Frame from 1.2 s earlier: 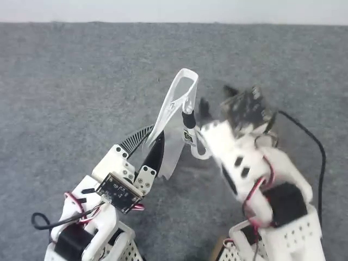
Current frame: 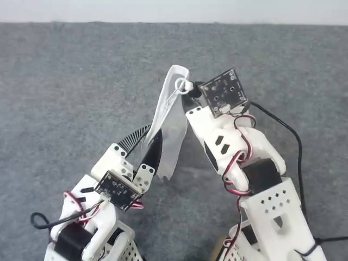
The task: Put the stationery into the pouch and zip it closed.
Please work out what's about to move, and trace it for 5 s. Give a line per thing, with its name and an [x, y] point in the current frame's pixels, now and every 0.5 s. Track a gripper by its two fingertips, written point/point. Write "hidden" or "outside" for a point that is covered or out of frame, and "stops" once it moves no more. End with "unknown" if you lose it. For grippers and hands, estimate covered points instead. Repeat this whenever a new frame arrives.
translucent mesh zipper pouch: [169, 122] [170, 122] [168, 120] [165, 119] [128, 124] [120, 128] [118, 131] [117, 134] stops
green and white glue stick: hidden hidden hidden hidden [148, 127] [145, 127] [141, 128] [138, 128] stops
white pen: hidden hidden hidden hidden [144, 137] [141, 137] [137, 138] [134, 138] stops
small pink eraser: hidden hidden hidden hidden [164, 147] [162, 147] [159, 146] stops
left gripper: [152, 124]/[162, 128] [153, 124]/[162, 128] [152, 122]/[161, 127] [141, 122]/[153, 126] [92, 111]/[121, 111] [84, 115]/[109, 114] [86, 122]/[102, 122] [88, 129]/[95, 129] [109, 137]/[115, 136] [112, 144]/[118, 144] [113, 157]/[119, 157]
right gripper: [186, 85]/[193, 82] [196, 58]/[202, 55] [189, 43]/[195, 41] [209, 68]/[229, 60] [217, 100]/[237, 94] [220, 120]/[235, 116] [221, 137]/[231, 135] [221, 155]/[227, 154] [232, 170]/[238, 169] [243, 178]/[249, 177] [243, 178]/[249, 177]

